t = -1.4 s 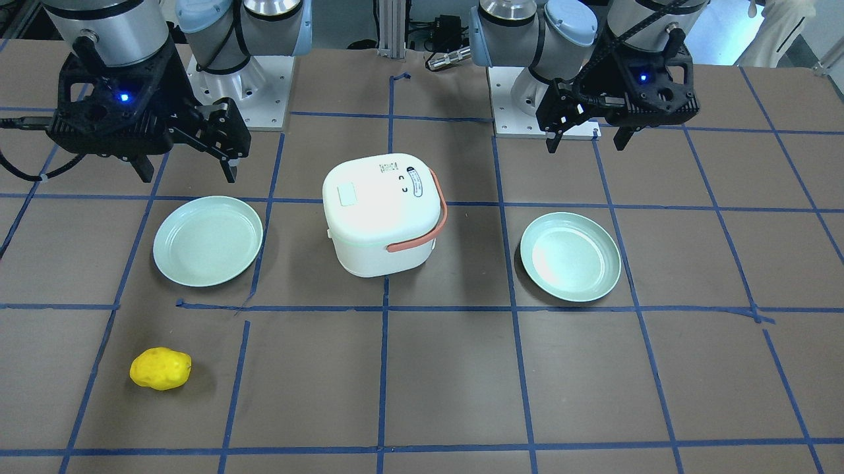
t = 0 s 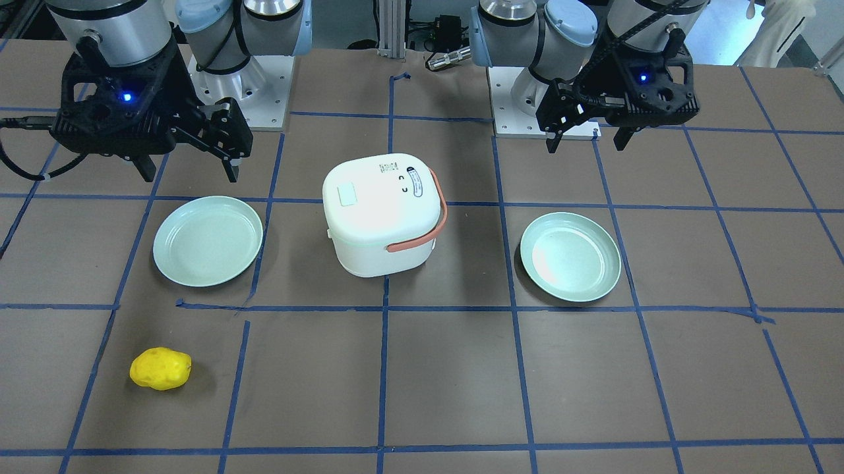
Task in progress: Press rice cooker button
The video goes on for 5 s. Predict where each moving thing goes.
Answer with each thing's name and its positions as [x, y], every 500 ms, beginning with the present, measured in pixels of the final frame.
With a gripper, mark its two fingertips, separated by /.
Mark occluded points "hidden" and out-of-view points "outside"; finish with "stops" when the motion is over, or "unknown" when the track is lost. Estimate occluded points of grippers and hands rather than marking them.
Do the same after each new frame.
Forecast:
white rice cooker lid: [381, 195] [381, 195] [381, 195] [381, 195] [381, 195] [381, 195] [381, 194] [383, 190] [399, 162] [423, 149] [429, 146]
robot's right gripper: [231, 178]/[155, 176] [232, 178]/[157, 176] [273, 178]/[208, 173] [313, 175]/[300, 174] [335, 188]/[335, 188] [340, 193]/[340, 193] [341, 196]/[341, 196] [350, 193]/[325, 194] [317, 185]/[251, 186] [240, 188]/[165, 190] [209, 187]/[131, 186]

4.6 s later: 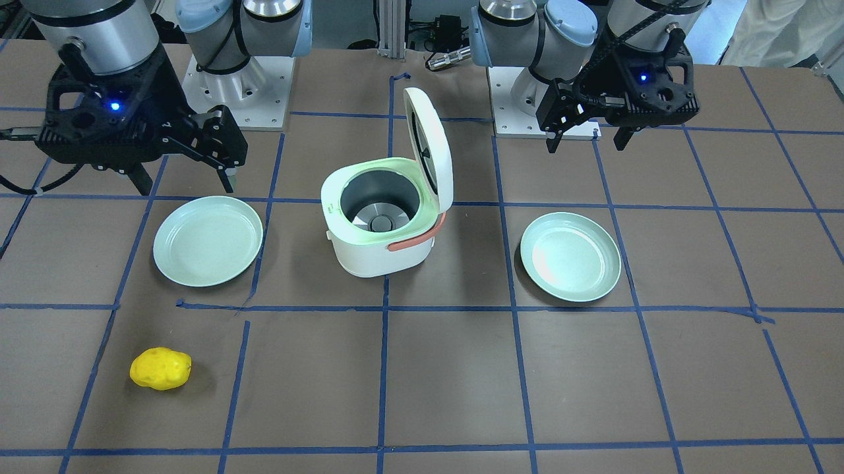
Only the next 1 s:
robot's right gripper: [229, 188]/[152, 189] [209, 186]/[130, 185] [209, 183]/[131, 182]

